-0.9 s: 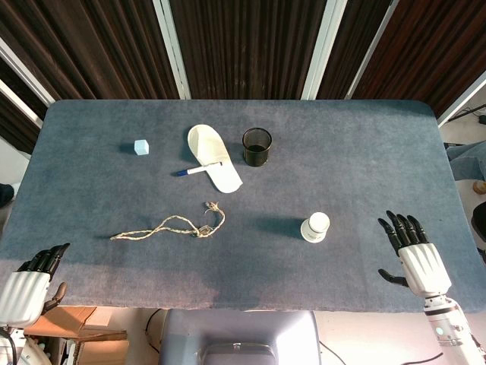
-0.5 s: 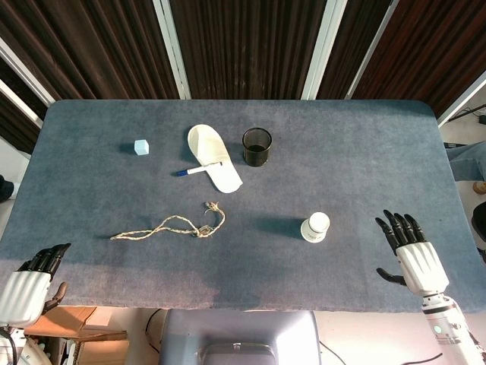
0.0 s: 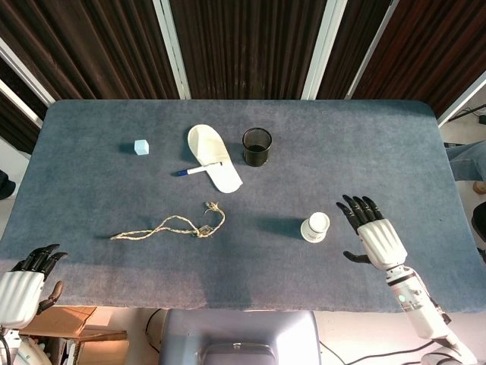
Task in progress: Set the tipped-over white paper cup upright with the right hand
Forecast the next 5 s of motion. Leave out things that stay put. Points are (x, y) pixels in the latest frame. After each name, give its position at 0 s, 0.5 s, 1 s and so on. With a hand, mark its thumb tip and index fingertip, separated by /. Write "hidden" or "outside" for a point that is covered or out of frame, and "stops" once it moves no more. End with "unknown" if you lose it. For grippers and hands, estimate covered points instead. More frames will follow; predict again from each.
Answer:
white paper cup: (315, 227) (315, 227) (315, 226) (312, 221) (306, 221) (315, 225) (320, 225) (322, 226) (321, 228) (317, 228) (306, 228)
right robot hand: (344, 253)/(337, 203) (323, 242)/(312, 198) (315, 235)/(305, 203) (311, 226)/(304, 209) (311, 226)/(303, 209) (324, 229)/(313, 213) (332, 237)/(319, 209) (327, 241)/(313, 209) (320, 243)/(307, 216) (314, 243)/(306, 217) (301, 241)/(298, 215)

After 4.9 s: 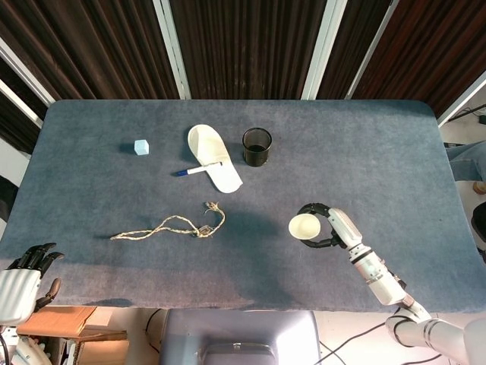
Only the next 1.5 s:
white paper cup: (307, 227) (305, 235) (312, 235) (313, 233)
right robot hand: (301, 240)/(298, 214) (301, 249)/(295, 222) (309, 253)/(301, 217) (317, 253)/(308, 206)

